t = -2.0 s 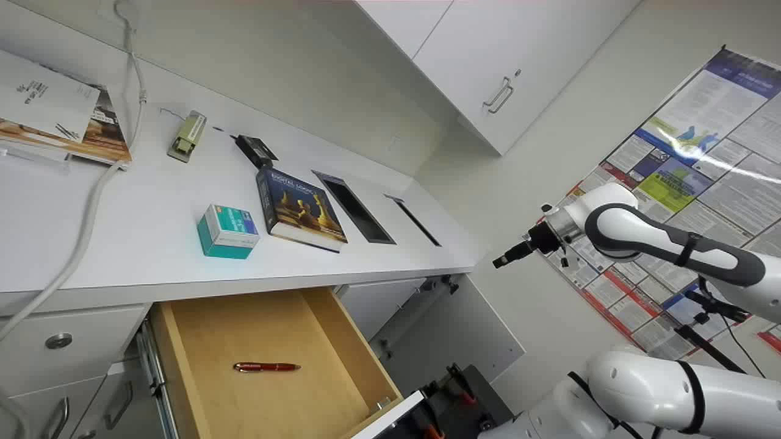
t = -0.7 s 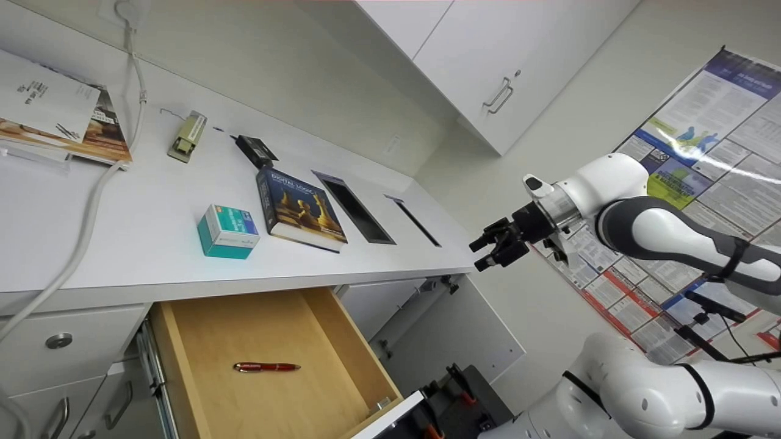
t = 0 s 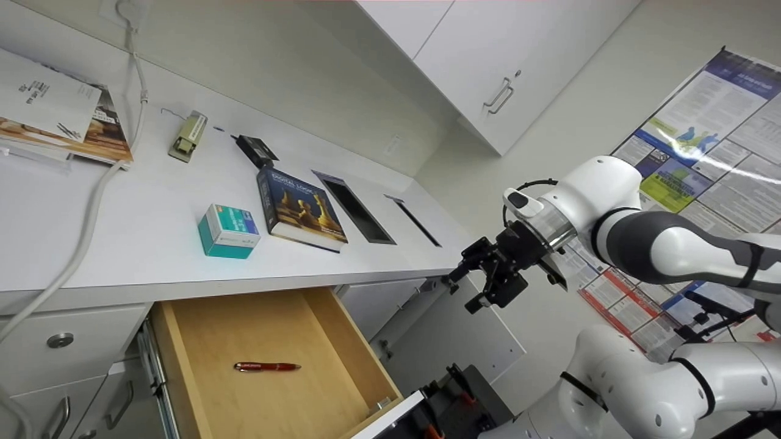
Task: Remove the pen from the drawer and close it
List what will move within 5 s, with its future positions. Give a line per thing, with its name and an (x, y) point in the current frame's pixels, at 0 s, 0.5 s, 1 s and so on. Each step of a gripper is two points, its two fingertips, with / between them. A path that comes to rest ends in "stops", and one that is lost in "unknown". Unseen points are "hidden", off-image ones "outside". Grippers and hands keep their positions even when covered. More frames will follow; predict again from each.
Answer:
red pen: (267, 366) (267, 366) (267, 366) (267, 366) (267, 366) (267, 366) (267, 366) (267, 366) (267, 366) (268, 368) (279, 354)
gripper: (451, 279)/(467, 308) (437, 276)/(450, 306) (385, 317)/(394, 353) (340, 353)/(351, 393) (317, 352)/(329, 391) (310, 349)/(324, 390) (290, 345)/(303, 386) (274, 346)/(285, 386) (267, 357)/(274, 385) (266, 366)/(268, 372) (273, 355)/(275, 361)

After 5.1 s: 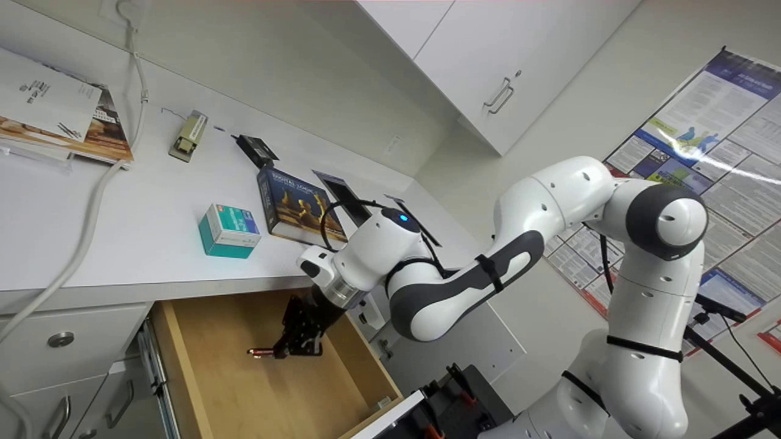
red pen: (281, 351) (325, 280) (351, 240) (329, 247) (308, 253) (298, 248) stops
gripper: (278, 349)/(279, 354) (322, 274)/(323, 280) (347, 238)/(346, 242) (327, 245)/(326, 249) (303, 251)/(302, 257) (297, 242)/(295, 254) (298, 233)/(294, 265) (343, 268)/(353, 303) (391, 334)/(422, 371) (391, 337)/(425, 375) (403, 395)/outside

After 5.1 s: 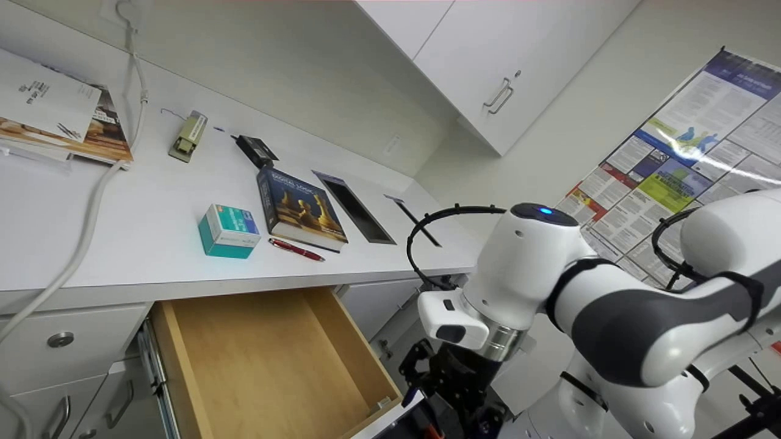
wooden drawer with white front: (276, 372) (276, 372) (276, 372) (276, 372) (276, 372) (276, 372) (274, 370) (269, 366) (265, 361) (259, 354) (255, 348)
gripper: (406, 403)/outside outside outside outside outside outside outside outside (335, 424)/(335, 423) (328, 393)/(328, 393) (323, 389)/(324, 389)

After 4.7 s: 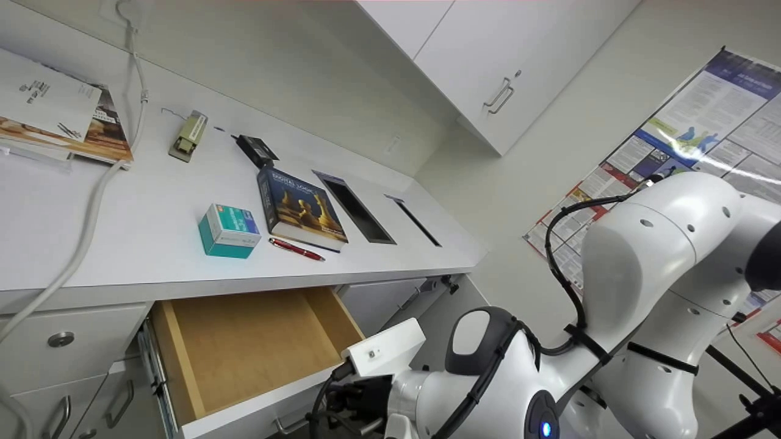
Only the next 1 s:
wooden drawer with white front: (259, 354) (252, 342) (243, 326)
gripper: (328, 395)/(328, 395) (311, 375)/(311, 374) (283, 345)/(283, 345)

